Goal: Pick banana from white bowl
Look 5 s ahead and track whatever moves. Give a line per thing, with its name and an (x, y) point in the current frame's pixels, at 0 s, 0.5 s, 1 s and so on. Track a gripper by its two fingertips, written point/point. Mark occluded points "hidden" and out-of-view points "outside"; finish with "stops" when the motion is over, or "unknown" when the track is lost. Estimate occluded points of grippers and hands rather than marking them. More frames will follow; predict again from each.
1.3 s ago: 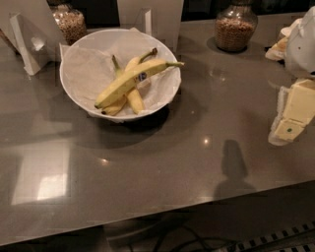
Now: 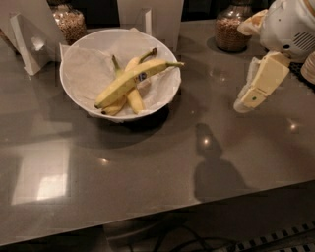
robot gripper: (239, 30)/(240, 108) (215, 24)/(217, 99) (194, 25)/(197, 96) (191, 23)/(194, 94) (176, 19)/(182, 90) (160, 18)/(169, 87) (147, 23)/(160, 89) (137, 33)/(152, 91) (132, 50)/(143, 89) (130, 55)/(141, 91) (129, 59)/(140, 92)

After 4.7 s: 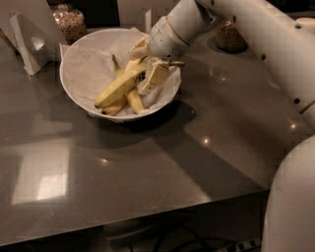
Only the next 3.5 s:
yellow banana with blue sticker: (135, 79) (135, 79) (135, 79) (135, 79) (134, 80) (132, 80) (138, 79) (144, 79)
robot gripper: (129, 57)/(141, 92) (128, 60)/(140, 91) (127, 63)/(138, 90) (127, 68)/(136, 86) (126, 70)/(135, 87) (127, 69)/(134, 87) (132, 67)/(139, 86) (137, 66)/(145, 87)

